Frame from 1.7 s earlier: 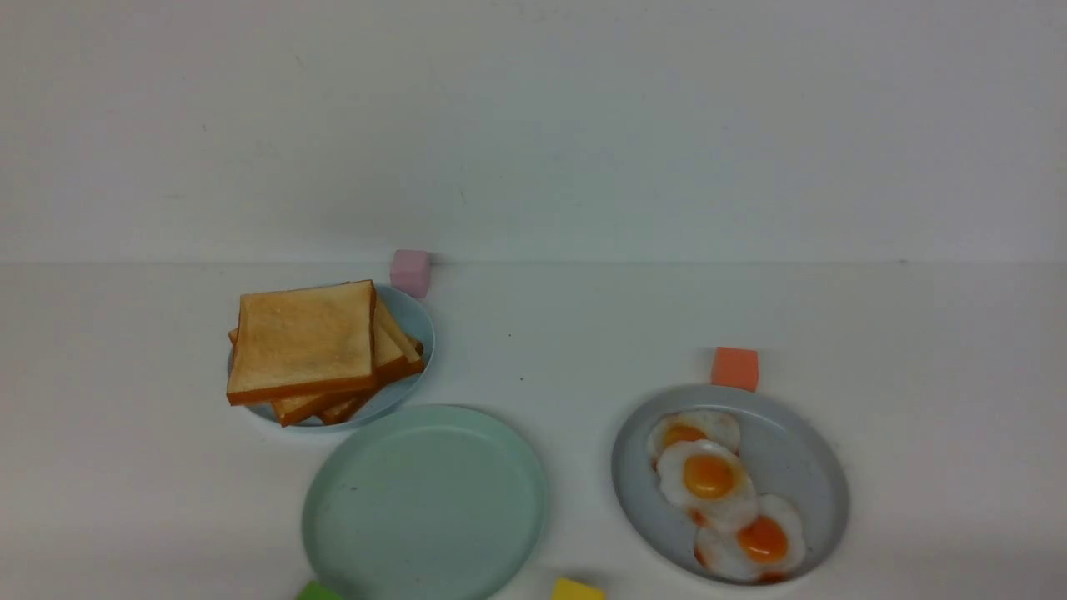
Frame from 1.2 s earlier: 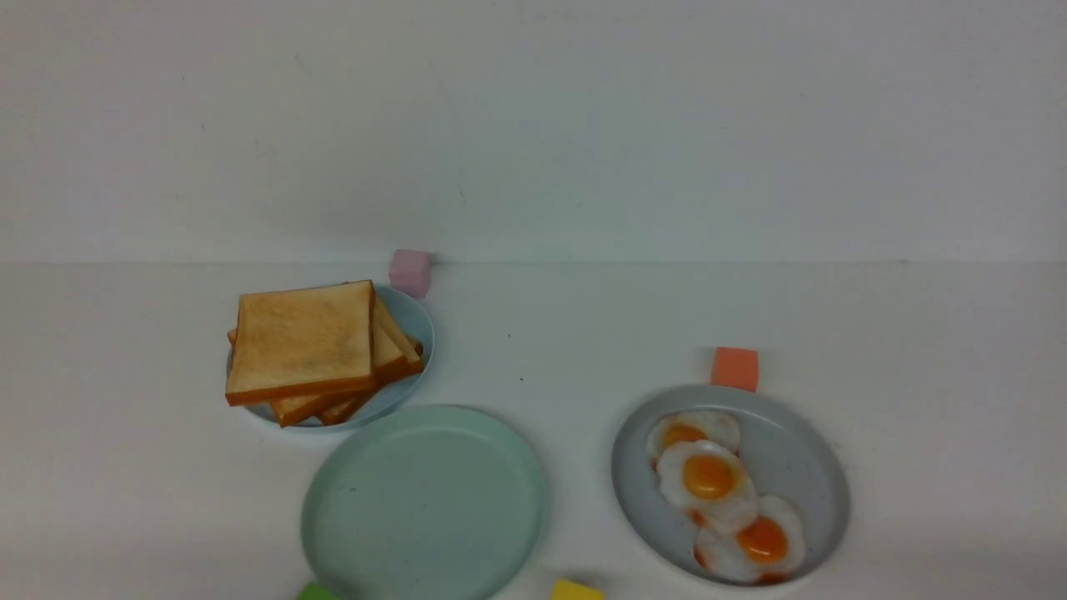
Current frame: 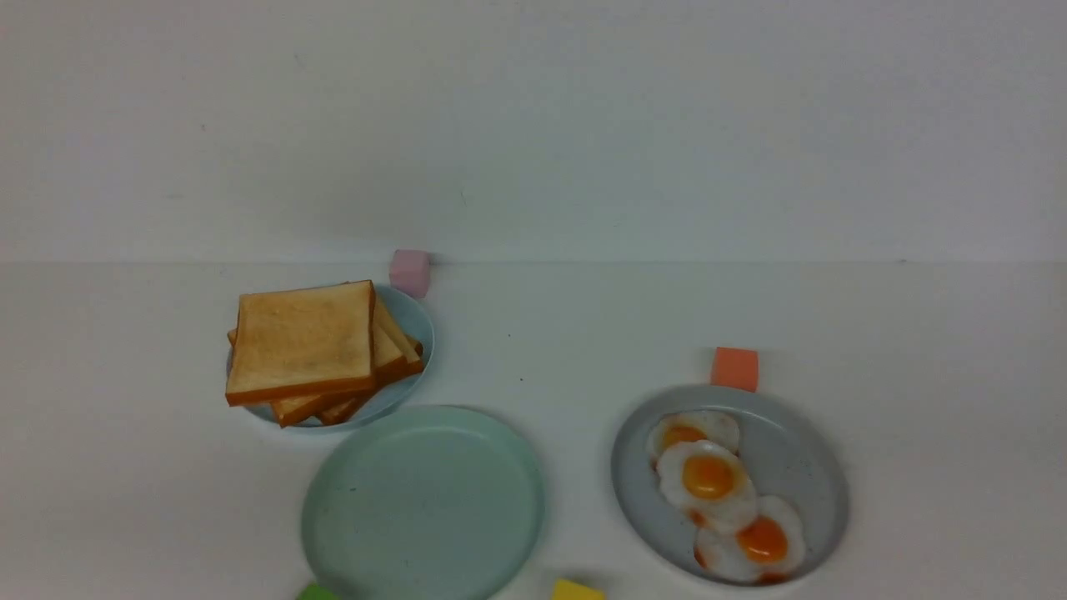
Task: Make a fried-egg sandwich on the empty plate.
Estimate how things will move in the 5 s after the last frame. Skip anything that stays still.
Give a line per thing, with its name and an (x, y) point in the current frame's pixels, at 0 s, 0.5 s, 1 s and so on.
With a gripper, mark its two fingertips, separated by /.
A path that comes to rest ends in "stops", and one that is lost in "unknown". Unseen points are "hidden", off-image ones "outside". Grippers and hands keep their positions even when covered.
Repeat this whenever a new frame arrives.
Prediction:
toast slice: (302, 342) (302, 342) (302, 342) (302, 342) (307, 340) (356, 371) (422, 428) (420, 490) (422, 508) stops
robot's left gripper: outside outside (172, 372)/(203, 350) (196, 373)/(234, 344) (238, 375)/(266, 351) (241, 339)/(242, 339) (349, 458)/(350, 458) (355, 514)/(358, 512) (303, 511)/(349, 492) (426, 464)/(442, 470) (471, 489)/(471, 489)
robot's right gripper: outside outside (903, 433)/(940, 441) (881, 447)/(915, 451) (879, 447)/(913, 452) (880, 452)/(914, 457) (887, 461)/(922, 465) (894, 470)/(930, 472) (875, 439)/(925, 443) (802, 440)/(845, 447) (736, 455)/(769, 459)

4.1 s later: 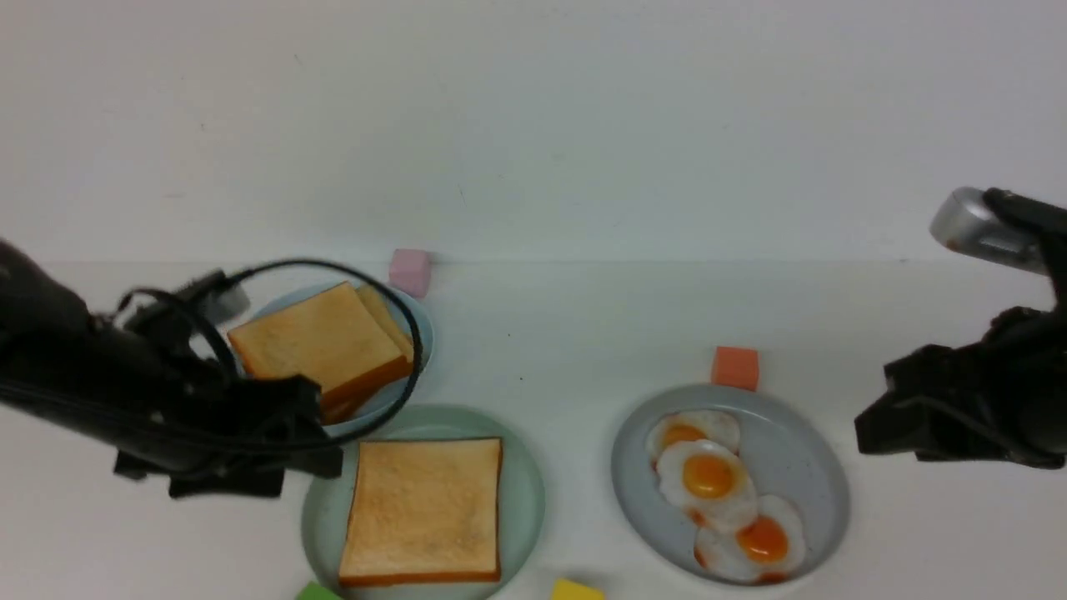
fried egg: (707, 485) (707, 484) (708, 483) (683, 476) (556, 446) (440, 468) (438, 495) stops
robot's left gripper: (288, 483)/(340, 466) (463, 481)/(466, 482) (470, 489)/(470, 489) (453, 492)/(453, 492) (320, 482)/(320, 482) (186, 532)/(186, 532) (198, 518)/(198, 518) (220, 361)/(220, 361) (210, 356)/(222, 346) (248, 366)/(275, 340) (256, 373)/(282, 346)
robot's right gripper: (857, 436)/(909, 442) (779, 445)/(818, 449) (735, 457)/(766, 461) (735, 467)/(737, 467) (685, 359)/(686, 359) (465, 439)/(467, 438) (440, 437)/(472, 423) (562, 273)/(613, 245) (666, 434)/(714, 394) stops

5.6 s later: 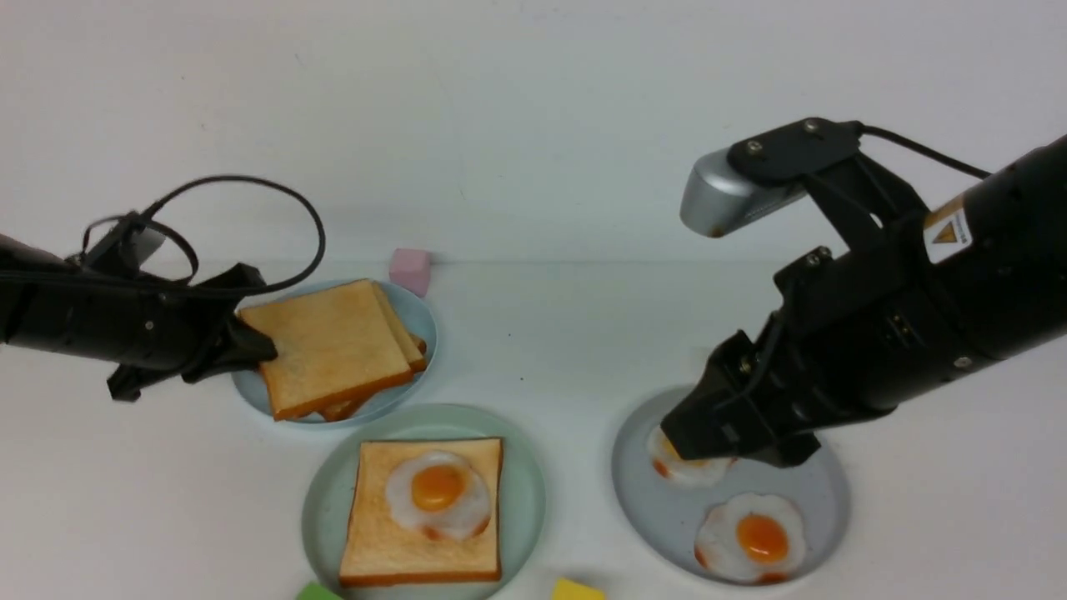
toast slice: (325, 348) (405, 447) (418, 469) (432, 492) stops
robot's left gripper: (270, 350)/(272, 348) (342, 434)/(344, 433) (380, 472)/(383, 471) (373, 477)/(381, 475) (333, 435)/(372, 425) (344, 390)/(355, 388) outside outside outside outside outside
robot's right gripper: (674, 438)/(722, 398) (686, 437)/(734, 395) (685, 434)/(733, 391) (686, 437)/(734, 395) (724, 407)/(725, 407) (872, 448)/(872, 448) (997, 528)/(998, 527) (997, 536)/(999, 535) stops

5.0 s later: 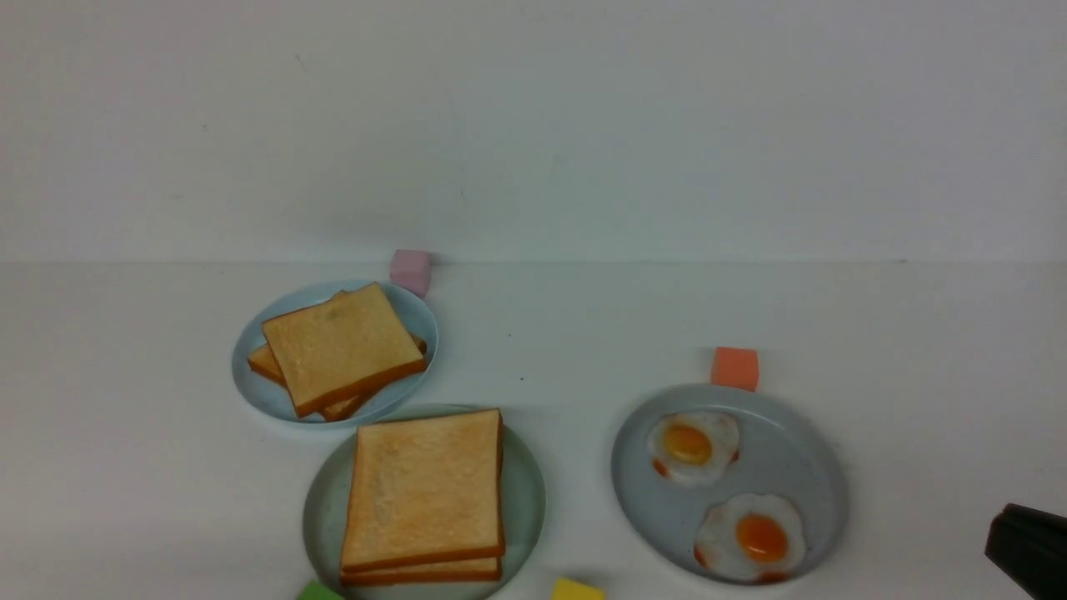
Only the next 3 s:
robot's right gripper: (994, 541)/(1002, 534) (992, 543)/(1003, 532) outside outside stops

